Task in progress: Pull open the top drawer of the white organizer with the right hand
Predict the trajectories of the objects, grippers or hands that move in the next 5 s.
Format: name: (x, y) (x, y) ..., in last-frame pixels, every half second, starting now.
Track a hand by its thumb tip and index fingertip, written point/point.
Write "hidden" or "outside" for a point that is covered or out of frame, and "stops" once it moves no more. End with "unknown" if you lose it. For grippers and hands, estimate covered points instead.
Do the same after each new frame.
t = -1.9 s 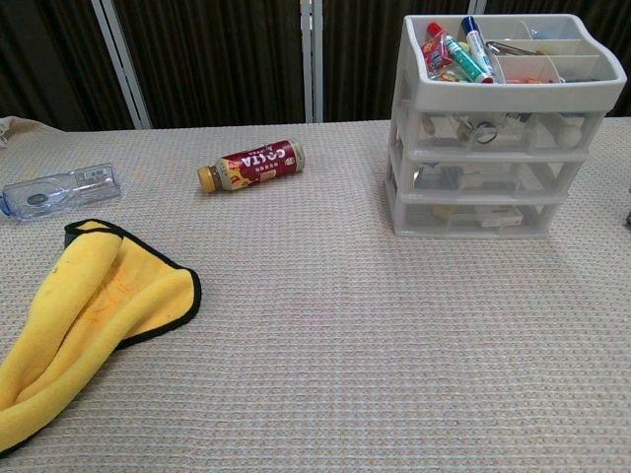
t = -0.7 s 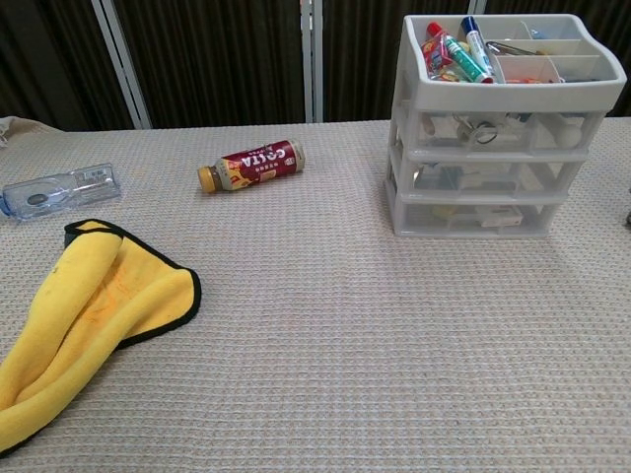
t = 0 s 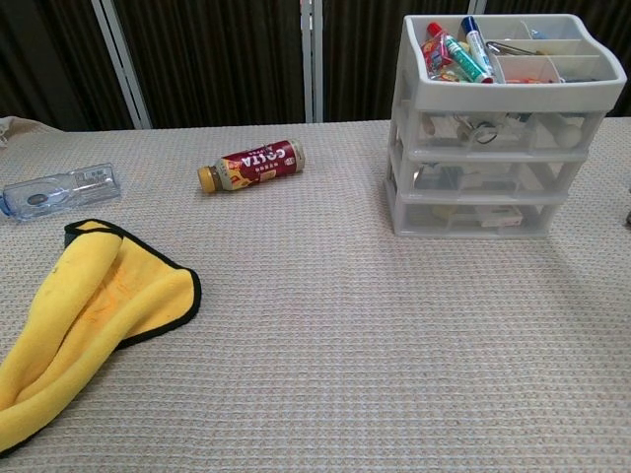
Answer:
white plastic organizer: (496, 123) (496, 123) (496, 123) (496, 123) (495, 122) (494, 121) (492, 121) (491, 123) (489, 128) (491, 129) (493, 137)
clear plastic drawer: (499, 124) (499, 124) (499, 124) (499, 124) (497, 123) (495, 122) (493, 120) (492, 123) (490, 133) (493, 137) (496, 150)
white cloth item with black loop: (483, 120) (483, 120) (483, 120) (483, 120) (482, 119) (480, 118) (478, 117) (475, 120) (472, 127) (475, 131) (478, 144)
right robot hand: outside (552, 204)/(536, 121) (498, 213)/(493, 146) (480, 203)/(486, 145) (466, 191)/(476, 146) (463, 176)/(473, 144) (459, 173)/(468, 141) (451, 179)/(461, 143) (442, 195)/(449, 152) (448, 207)/(451, 155) (462, 233)/(457, 169)

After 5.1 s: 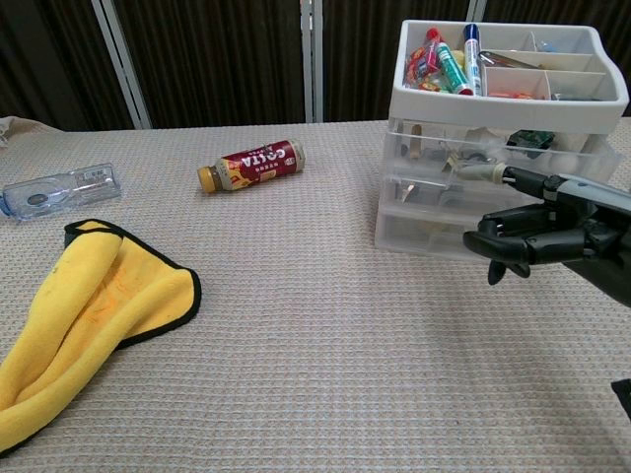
clear plastic drawer: (496, 154) (496, 157) (496, 157) (496, 157) (494, 160) (495, 169) (497, 189) (499, 199) (498, 200) stops
white cloth item with black loop: (478, 147) (478, 150) (478, 150) (478, 150) (477, 151) (479, 161) (482, 179) (484, 188) stops
right robot hand: (465, 238)/(458, 172) (477, 228)/(474, 148) (509, 227)/(497, 140) (558, 220)/(536, 155) (569, 217)/(549, 172) (571, 226)/(551, 185) (583, 250)/(561, 206) (594, 268)/(567, 220) (595, 279)/(561, 204) (608, 277)/(571, 155) (627, 252)/(610, 135)

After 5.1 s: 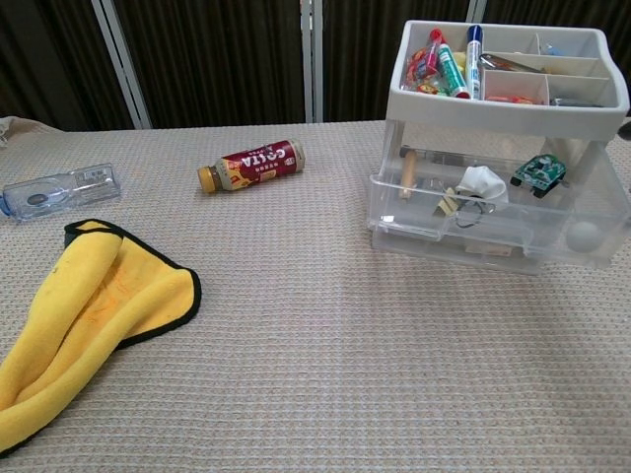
white cloth item with black loop: (481, 189) (481, 189) (481, 189) (480, 188) (481, 188) (484, 185) (496, 184) (503, 184) (505, 164) (525, 116) hidden
right robot hand: (629, 246)/(619, 133) (552, 177)/(513, 99) (514, 183)/(466, 116) (504, 197)/(462, 143) (482, 205)/(454, 165) (474, 191)/(461, 175) (480, 184)/(474, 180) (483, 181)/(479, 181) (483, 158)/(479, 158) (502, 108)/(497, 109) outside

